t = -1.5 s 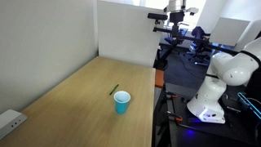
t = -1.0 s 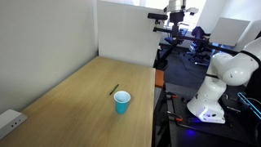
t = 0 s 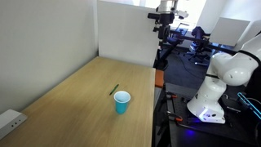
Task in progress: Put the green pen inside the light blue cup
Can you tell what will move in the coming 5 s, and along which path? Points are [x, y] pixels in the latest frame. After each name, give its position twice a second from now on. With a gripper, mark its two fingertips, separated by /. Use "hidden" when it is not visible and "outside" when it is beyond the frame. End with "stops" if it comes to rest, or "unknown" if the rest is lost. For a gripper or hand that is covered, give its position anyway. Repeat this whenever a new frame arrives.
gripper: [164, 43]/[160, 46] [156, 46]/[149, 48] [148, 51]/[139, 52] [144, 57]/[133, 58] [139, 61]/[128, 62] [139, 61]/[127, 62] [134, 64]/[122, 63] [132, 70]/[120, 69] [127, 76]/[114, 74] [123, 80]/[110, 77] [120, 82]/[108, 80]

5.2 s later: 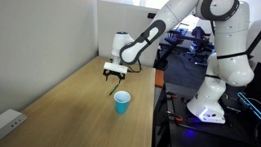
green pen: [114, 89] [114, 89] [114, 89] [114, 89] [114, 89] [113, 89] [112, 89] [111, 86] [112, 81] [114, 75] [116, 70]
gripper: [119, 83]/[107, 80] [118, 87]/[107, 84] [119, 90]/[108, 87] [118, 91]/[108, 88] [118, 90]/[109, 87] [116, 90]/[111, 88] [113, 88]/[111, 88] [113, 86]/[111, 85] [113, 81]/[112, 80] [116, 74]/[115, 73] [118, 68]/[116, 68]

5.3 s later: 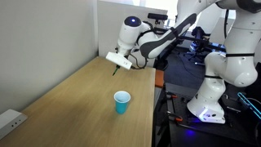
green pen: [117, 69] [117, 71] [119, 72] [120, 73] [121, 73] hidden hidden [122, 83] hidden hidden hidden
gripper: [119, 67]/[117, 67] [120, 68]/[118, 68] [122, 68]/[120, 68] [122, 69]/[120, 69] [122, 69]/[120, 69] [125, 70]/[122, 69] [125, 69]/[123, 69] [124, 71]/[122, 71] [126, 74]/[123, 74] [126, 79]/[123, 79] [124, 82]/[122, 82]

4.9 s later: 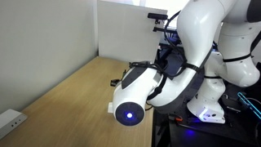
gripper: [124, 81]/[122, 81] [124, 83]/[121, 83] [122, 86]/[120, 86] [122, 89]/[120, 89] [123, 91]/[121, 91] [123, 91]/[121, 91] [124, 91]/[120, 90] [125, 89]/[119, 89] [125, 86]/[118, 85] [130, 80]/[115, 77] [127, 76]/[112, 73]

